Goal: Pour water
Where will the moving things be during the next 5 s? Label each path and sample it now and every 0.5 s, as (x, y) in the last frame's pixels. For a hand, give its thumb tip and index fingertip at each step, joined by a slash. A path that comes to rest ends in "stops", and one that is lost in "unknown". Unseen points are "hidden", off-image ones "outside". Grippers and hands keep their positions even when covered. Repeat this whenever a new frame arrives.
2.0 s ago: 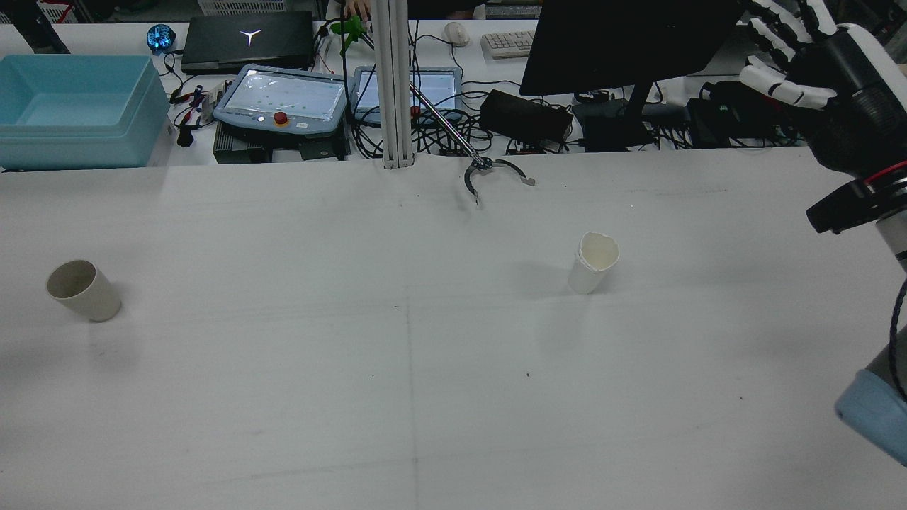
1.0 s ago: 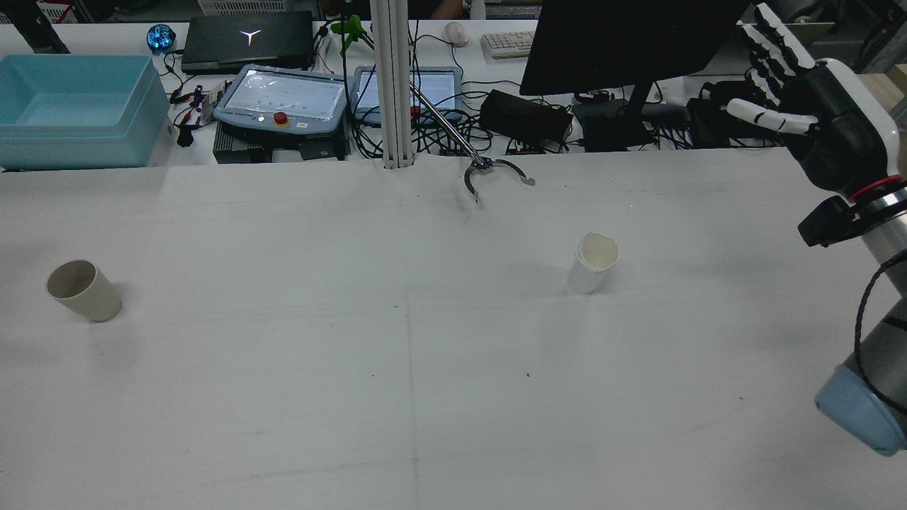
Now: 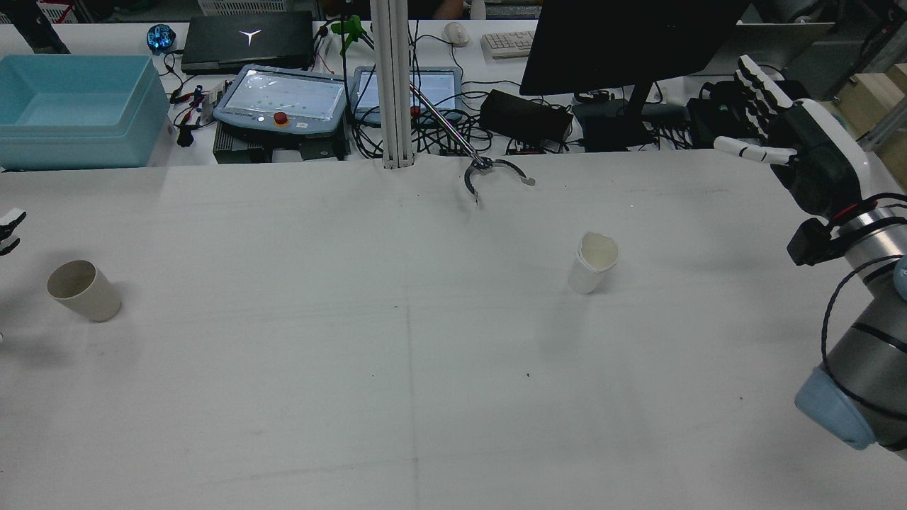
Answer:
beige cup: (84, 290) (84, 290) (84, 290) (84, 290) (83, 290) (86, 292) (92, 295) (88, 297) (77, 289) (61, 251) (77, 252)
left robot hand: (1, 339)/(24, 213) (19, 346)/(38, 227) (61, 337)/(74, 228) (79, 335)/(95, 229) (81, 337)/(99, 227) (92, 343)/(110, 232) (106, 350)/(124, 240) (116, 343)/(133, 250) (113, 326)/(134, 263) (98, 282)/(128, 221) (115, 284)/(151, 223)
right robot hand: (714, 143)/(741, 57) (712, 154)/(734, 69) (709, 159)/(731, 77) (705, 162)/(727, 80) (702, 164)/(724, 83) (702, 165)/(723, 84) (703, 166)/(723, 84) (703, 167)/(723, 86) (701, 165)/(721, 85) (698, 162)/(719, 83) (689, 172)/(708, 92)

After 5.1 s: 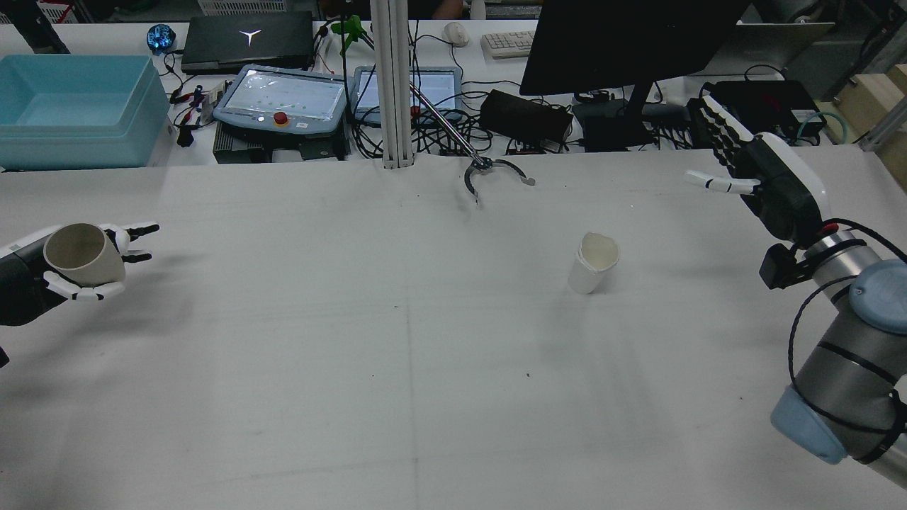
left robot hand: (122, 288)/(159, 227) (134, 276)/(177, 217) (132, 279)/(174, 219) (130, 281)/(171, 222) stops
right robot hand: (686, 176)/(704, 95) (665, 220)/(681, 136) (637, 248)/(649, 167) (609, 276)/(617, 198) (597, 281)/(605, 204) (604, 276)/(599, 215) (601, 277)/(597, 218) (607, 274)/(605, 214) (598, 270)/(609, 197) (587, 273)/(596, 201) (573, 279)/(580, 207)

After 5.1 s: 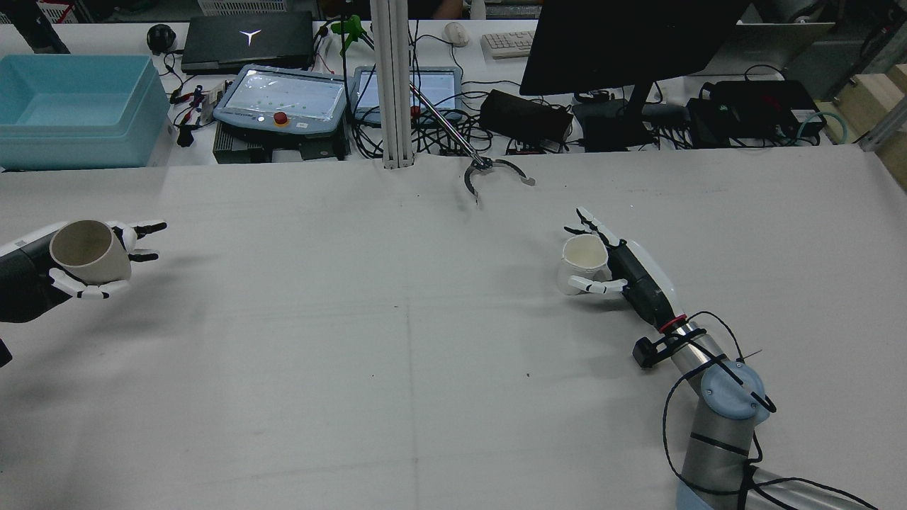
beige cup: (89, 252) (90, 251) (91, 250) (106, 246) (213, 237) (374, 273) (445, 298) (455, 303) (405, 283) (323, 252) (242, 220)
white paper cup: (581, 264) (583, 257) (585, 251) (590, 239) (608, 200) (611, 182) (569, 182) (525, 217) (535, 218) (566, 193) (597, 167)
left robot hand: (126, 285)/(167, 225) (127, 284)/(168, 224) (128, 283)/(169, 223) (142, 279)/(183, 220) (244, 272)/(283, 217) (394, 313)/(432, 258) (461, 339)/(498, 285) (469, 343)/(508, 290) (422, 322)/(460, 269) (344, 288)/(383, 236) (267, 255)/(305, 203)
right robot hand: (570, 281)/(577, 208) (568, 274)/(569, 207) (567, 267)/(561, 206) (568, 254)/(557, 199) (584, 217)/(572, 159) (585, 199)/(574, 138) (544, 213)/(522, 134) (513, 255)/(471, 160) (525, 254)/(488, 162) (546, 224)/(529, 144) (567, 195)/(570, 127)

